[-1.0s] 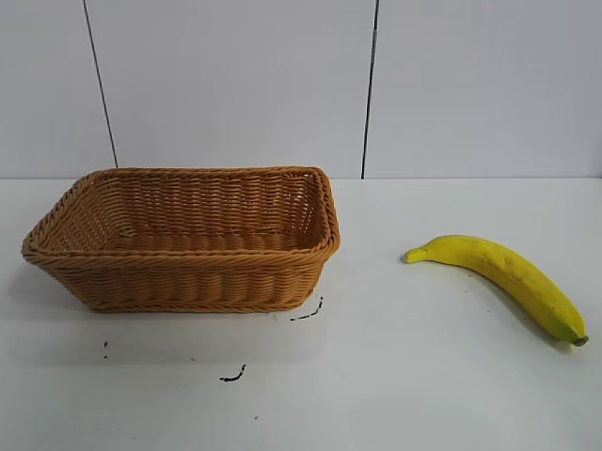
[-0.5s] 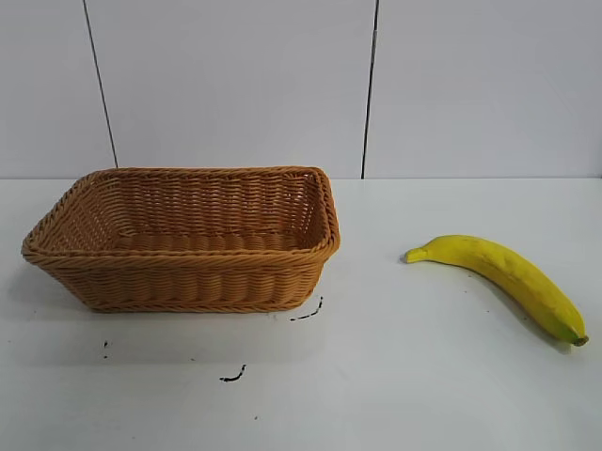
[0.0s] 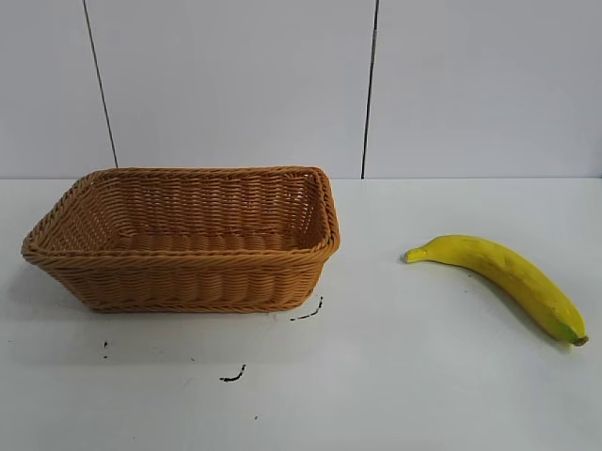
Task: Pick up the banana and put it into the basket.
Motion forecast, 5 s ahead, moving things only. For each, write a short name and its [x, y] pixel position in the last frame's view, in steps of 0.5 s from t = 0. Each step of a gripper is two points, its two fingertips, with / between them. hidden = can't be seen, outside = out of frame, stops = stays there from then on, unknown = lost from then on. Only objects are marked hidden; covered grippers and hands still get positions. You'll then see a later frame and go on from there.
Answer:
yellow banana: [508, 275] [508, 275] [508, 275] [508, 275] [508, 275] [508, 275] [508, 275] [507, 275] [491, 249] [463, 166] [403, 86]
robot's right gripper: outside outside [571, 159]/outside [521, 220]/[565, 212] [498, 266]/[542, 258] [486, 273]/[531, 258] [475, 274]/[517, 262] [487, 273]/[516, 267] [496, 276]/[516, 271] [500, 165]/[521, 160] [411, 88]/[429, 82]

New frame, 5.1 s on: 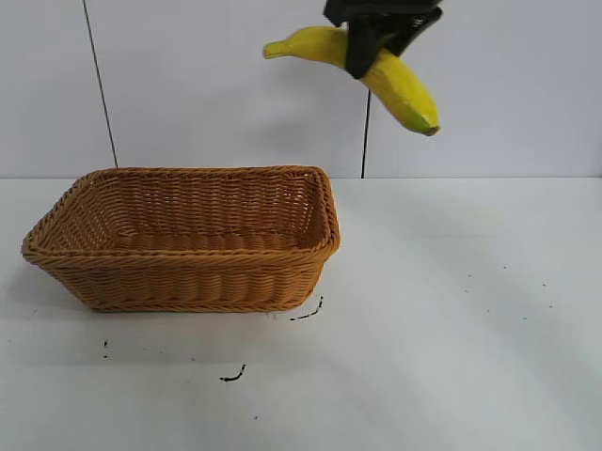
yellow banana: [365, 69] [273, 139] [188, 202] [190, 210] [194, 225] [198, 237] stops
robot's right gripper: [372, 74]/[390, 68] [199, 102]/[213, 88] [191, 203]/[202, 187] [180, 207]/[202, 178] [174, 153]/[218, 131] [259, 93]/[309, 88] [448, 90]/[498, 88] [506, 93]/[559, 94] [580, 138]/outside outside outside

